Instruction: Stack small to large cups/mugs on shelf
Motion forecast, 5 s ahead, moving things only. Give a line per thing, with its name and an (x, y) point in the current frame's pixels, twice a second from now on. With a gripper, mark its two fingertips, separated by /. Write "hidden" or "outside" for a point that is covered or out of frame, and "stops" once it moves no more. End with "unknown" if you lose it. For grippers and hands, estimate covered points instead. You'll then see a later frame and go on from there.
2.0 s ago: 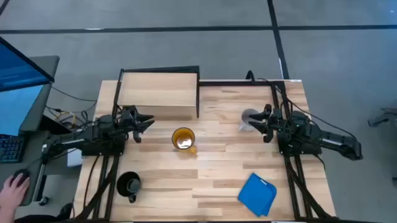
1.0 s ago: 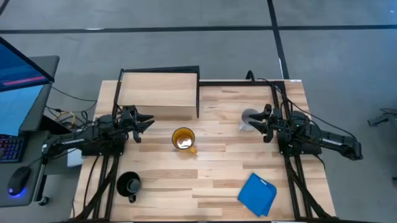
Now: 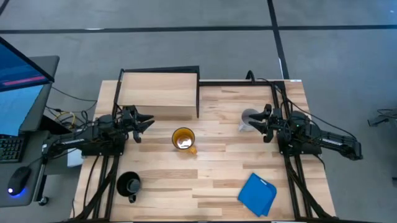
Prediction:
robot's left gripper: (154, 117)/(155, 121) (154, 117)/(155, 121) (154, 117)/(155, 121) (154, 117)/(155, 121) (154, 117)/(155, 121) (154, 117)/(155, 121) (154, 116)/(155, 124) (150, 119)/(148, 129) (157, 121)/(156, 132) (173, 125)/(171, 134) (190, 125)/(194, 133)

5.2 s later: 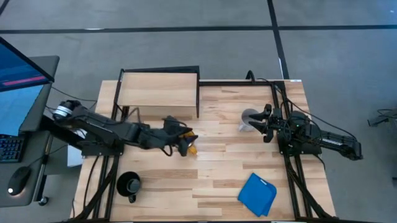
robot's left gripper: (193, 129)/(198, 136) (198, 152)/(205, 154) (192, 158)/(200, 159) (180, 153)/(189, 153) (173, 148)/(182, 148) (169, 147)/(178, 146) (176, 158)/(185, 159) (191, 149)/(199, 153) (198, 146)/(206, 149) (190, 146)/(199, 146) (183, 149)/(192, 148)

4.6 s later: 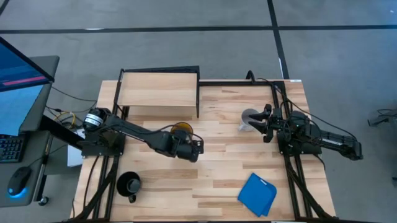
robot's left gripper: (187, 146)/(196, 146) (182, 151)/(191, 150) (182, 145)/(190, 144) (175, 145)/(184, 143) (176, 143)/(185, 142) (176, 143)/(185, 141) (176, 142)/(185, 142) (179, 143)/(185, 142) stops

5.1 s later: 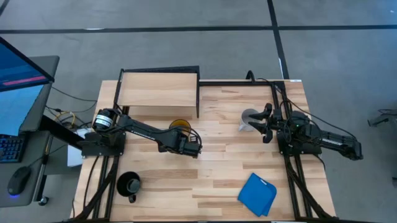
yellow mug: (181, 132) (181, 132) (181, 132) (181, 132) (179, 127) (174, 115) (165, 100) (156, 85) (139, 77) stops
robot's left gripper: (180, 143)/(184, 142) (180, 142)/(184, 142) (180, 143)/(184, 142) (180, 143)/(183, 143) (174, 138)/(178, 138) (177, 131)/(180, 131) (176, 117)/(180, 118) (155, 96)/(159, 96) (134, 91)/(138, 91) (135, 86)/(139, 86) (137, 90)/(141, 90)

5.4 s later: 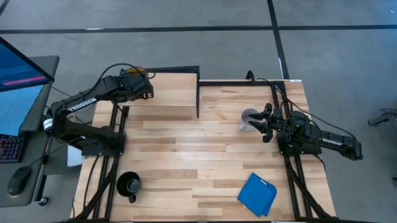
robot's left gripper: (136, 91)/(140, 91) (136, 91)/(140, 91) (137, 92)/(140, 91) (141, 92)/(144, 92) (141, 94)/(144, 94) (140, 98)/(145, 98) (141, 97)/(144, 97) (140, 102)/(142, 102) (147, 93)/(149, 93) (145, 88)/(147, 87) (150, 86)/(152, 86)

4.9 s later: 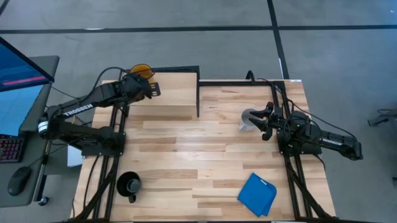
robot's left gripper: (149, 87)/(151, 87) (152, 87)/(154, 87) (149, 90)/(150, 89) (146, 91)/(147, 91) (146, 91)/(147, 91) (145, 92)/(146, 92) (145, 92)/(146, 91) (145, 92)/(146, 92) (143, 93)/(144, 93) (142, 95)/(143, 94) (141, 104)/(142, 104)

